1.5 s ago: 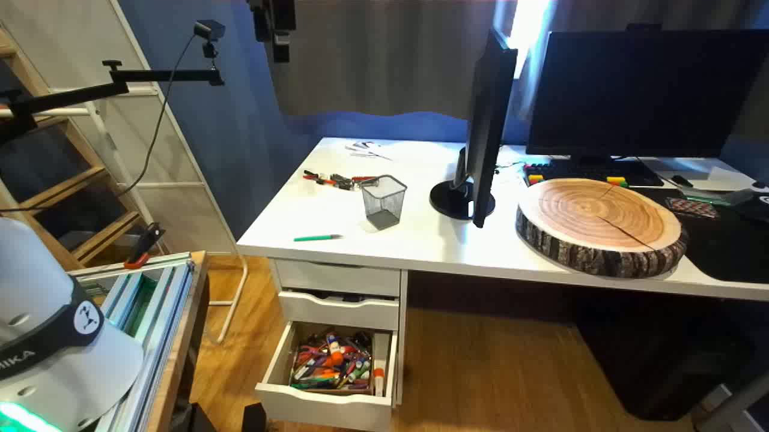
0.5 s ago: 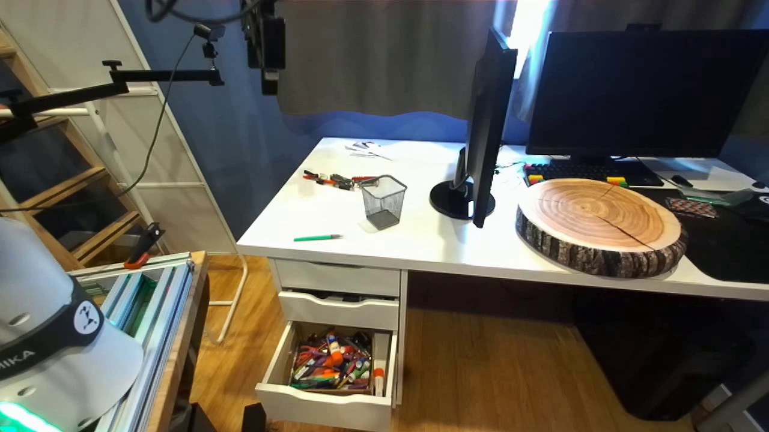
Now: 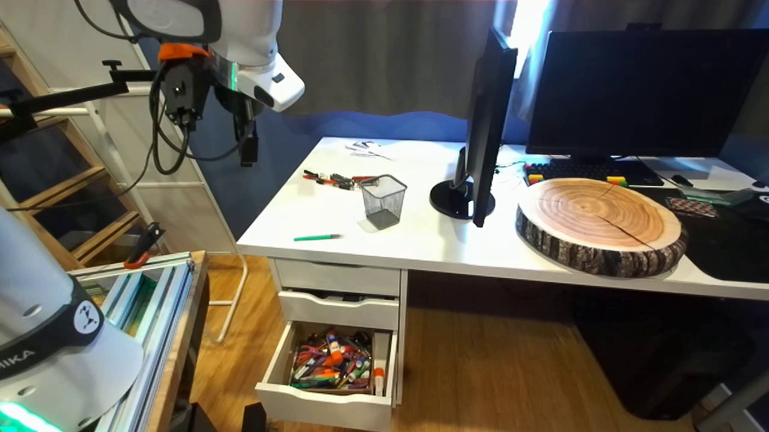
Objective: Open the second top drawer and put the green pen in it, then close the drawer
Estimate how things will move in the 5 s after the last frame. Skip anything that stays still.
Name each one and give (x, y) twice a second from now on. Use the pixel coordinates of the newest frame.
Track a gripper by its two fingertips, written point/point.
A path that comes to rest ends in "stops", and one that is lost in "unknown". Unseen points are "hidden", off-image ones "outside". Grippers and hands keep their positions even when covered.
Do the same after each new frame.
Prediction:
gripper: (247, 166)/(241, 131) (255, 176)/(249, 142) (255, 175)/(250, 141) (261, 189)/(256, 157) (286, 231)/(279, 199) (303, 259)/(288, 228) (314, 265)/(299, 233) (319, 271)/(304, 238) (331, 292)/(318, 256) (331, 302)/(322, 267) (330, 315)/(323, 281)

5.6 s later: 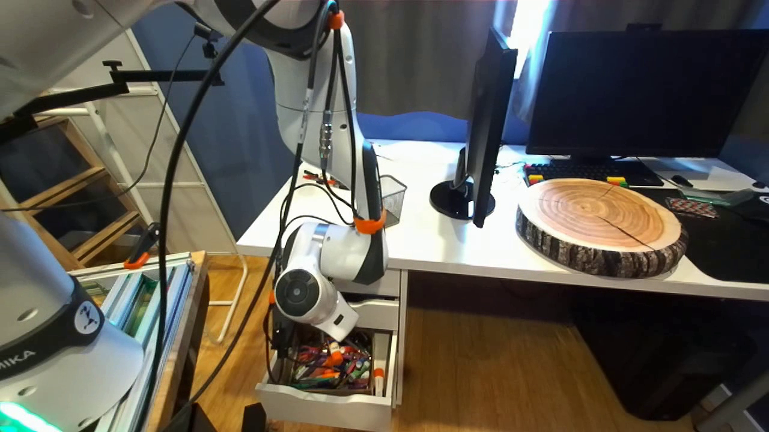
shallow white drawer: (339, 311) (339, 311) (339, 311) (339, 311) (339, 311) (339, 311) (339, 312) (338, 316) (336, 320) (335, 323) (333, 326)
gripper: (332, 325)/(330, 291) (339, 329)/(340, 295) (339, 330)/(342, 297) (337, 337)/(340, 304) (337, 337)/(340, 304) (337, 332)/(342, 299) (336, 336)/(342, 303) (338, 340)/(342, 307) (338, 367)/(343, 331) (341, 377)/(346, 339) (347, 362)/(348, 324)

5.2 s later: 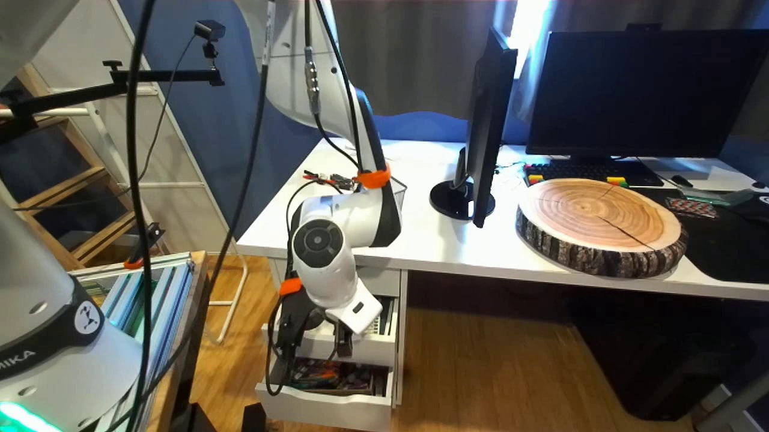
green pen: hidden hidden (317, 238) (317, 238) (317, 238) (317, 238) (319, 244) (322, 260) (326, 275) hidden hidden
gripper: (346, 347)/(345, 309) (339, 288)/(333, 254) (323, 246)/(314, 216) (316, 234)/(306, 209) (324, 238)/(314, 214) (331, 244)/(324, 227) (332, 243)/(330, 237) (339, 247)/(338, 243) (343, 275)/(343, 271) (331, 287)/(332, 283) (331, 288)/(334, 269)

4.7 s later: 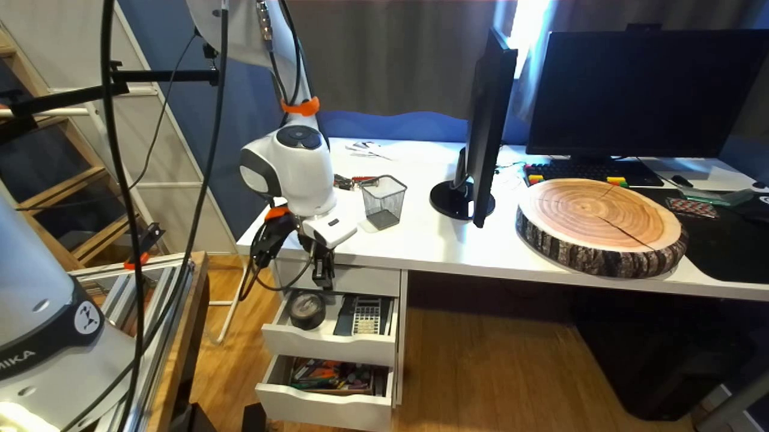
gripper: (329, 288)/(331, 278) (334, 292)/(339, 266) (350, 296)/(352, 262) (351, 303)/(352, 268) (349, 314)/(352, 277) (354, 331)/(359, 295) (349, 337)/(352, 322) (340, 350)/(340, 349) (337, 351)/(337, 350) (336, 348)/(337, 347) (338, 334)/(339, 333)

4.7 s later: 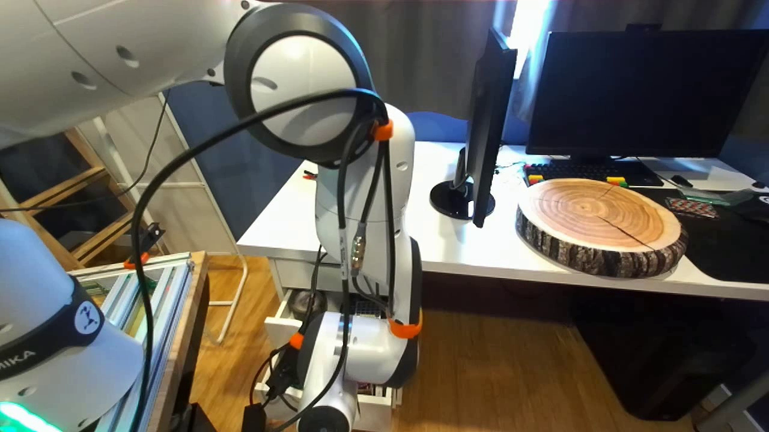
gripper: (337, 344)/(338, 343) (338, 328)/(339, 327) (339, 315)/(340, 314) (339, 312)/(340, 311) (340, 309)/(341, 309) (340, 307)/(341, 307) (347, 306)/(348, 305) (359, 308)/(361, 306) (339, 319)/(351, 302) (336, 323)/(351, 285) (334, 300)/(344, 257)

